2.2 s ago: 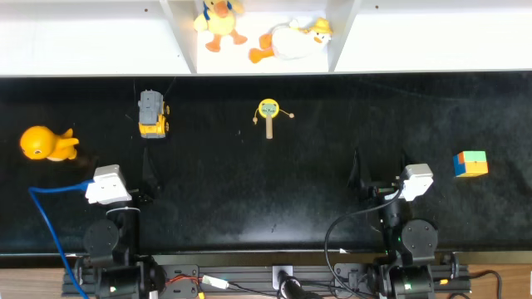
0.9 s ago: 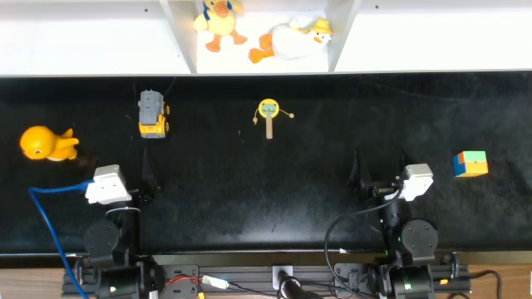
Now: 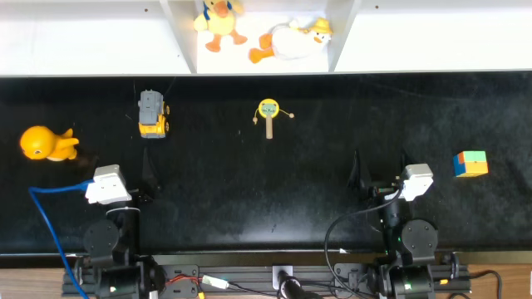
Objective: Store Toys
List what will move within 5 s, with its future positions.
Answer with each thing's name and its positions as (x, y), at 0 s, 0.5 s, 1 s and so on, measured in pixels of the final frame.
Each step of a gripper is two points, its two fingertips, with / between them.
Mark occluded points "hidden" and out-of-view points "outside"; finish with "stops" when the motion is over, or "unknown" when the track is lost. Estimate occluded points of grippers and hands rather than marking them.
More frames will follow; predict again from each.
robot's left gripper: (99, 157)/(144, 149) (99, 157)/(144, 149) (99, 157)/(144, 149) (95, 154)/(141, 146) (50, 187)/(99, 164) outside/(5, 156) outside outside outside/(9, 101) outside/(21, 120) outside/(44, 132)

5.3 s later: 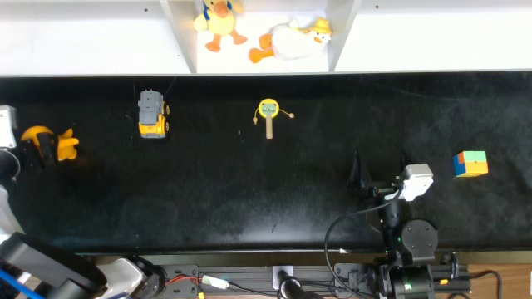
orange toy dinosaur: (48, 144) (36, 126) (24, 109) (18, 91) (31, 66) (45, 41) (44, 39) (43, 37) (45, 32) (47, 29) (49, 28)
robot's left gripper: (11, 146)/(53, 138) (24, 144)/(49, 139) (25, 136)/(36, 134) (11, 83)/(15, 82) (16, 52)/(20, 52) (35, 42)/(38, 42) (33, 40)/(36, 40) (34, 36)/(37, 36) (36, 28)/(50, 27) (25, 29)/(61, 25) (23, 26)/(68, 22)

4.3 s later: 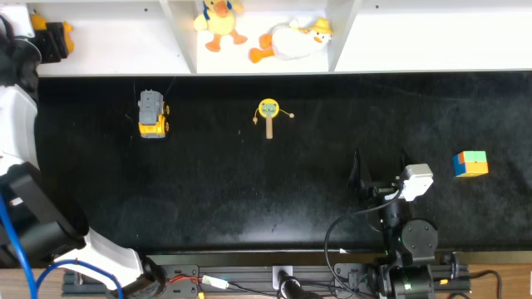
robot's left gripper: (25, 28)/(59, 25) (23, 26)/(68, 22) (27, 32)/(71, 27) (8, 42)/(54, 35) (16, 46)/(61, 40) (27, 73)/(75, 70) (38, 92)/(86, 91) (86, 88)/(131, 95) (110, 91)/(150, 97) (128, 99)/(167, 103) (130, 117)/(168, 116)

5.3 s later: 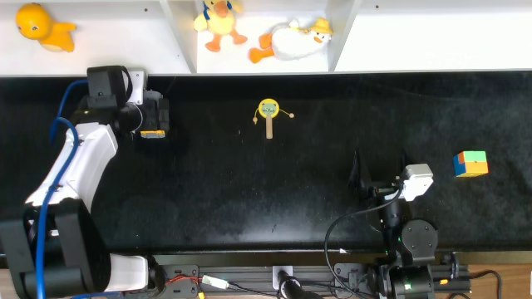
yellow and grey toy truck: (153, 115) (153, 115) (147, 112) (140, 106) (134, 96) (129, 66) (128, 54) (128, 51) (131, 49) stops
robot's left gripper: (129, 112)/(167, 110) (132, 117)/(167, 115) (138, 114)/(159, 113) (135, 119)/(157, 117) (119, 89)/(143, 88) (116, 59)/(140, 59) (114, 48)/(138, 48) (115, 45)/(139, 44) (117, 43)/(140, 42) (119, 44)/(143, 43) (110, 42)/(152, 41)

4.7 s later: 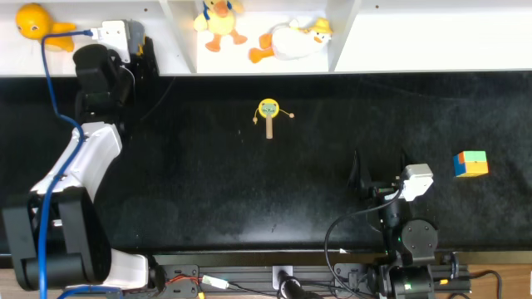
robot's left gripper: (111, 43)/(150, 41) (109, 41)/(151, 39) (104, 45)/(148, 44) (92, 70)/(140, 67) (77, 90)/(129, 85) (82, 98)/(132, 93) (74, 127)/(127, 120) (92, 160)/(139, 151) (97, 157)/(143, 149) stops

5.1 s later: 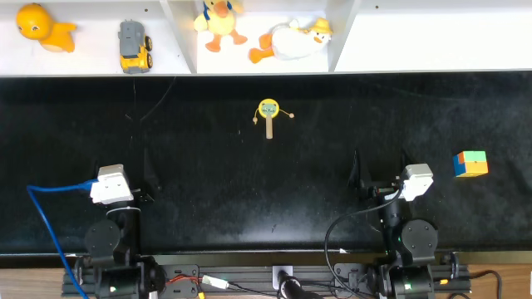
robot's right gripper: (357, 150)/(400, 147) (357, 150)/(400, 147) (357, 150)/(400, 147) (357, 150)/(400, 147) (357, 150)/(400, 147) (355, 151)/(396, 147) (329, 168)/(357, 155) (327, 147)/(363, 141) (284, 131)/(323, 115) (260, 151)/(298, 142) (252, 139)/(291, 133)

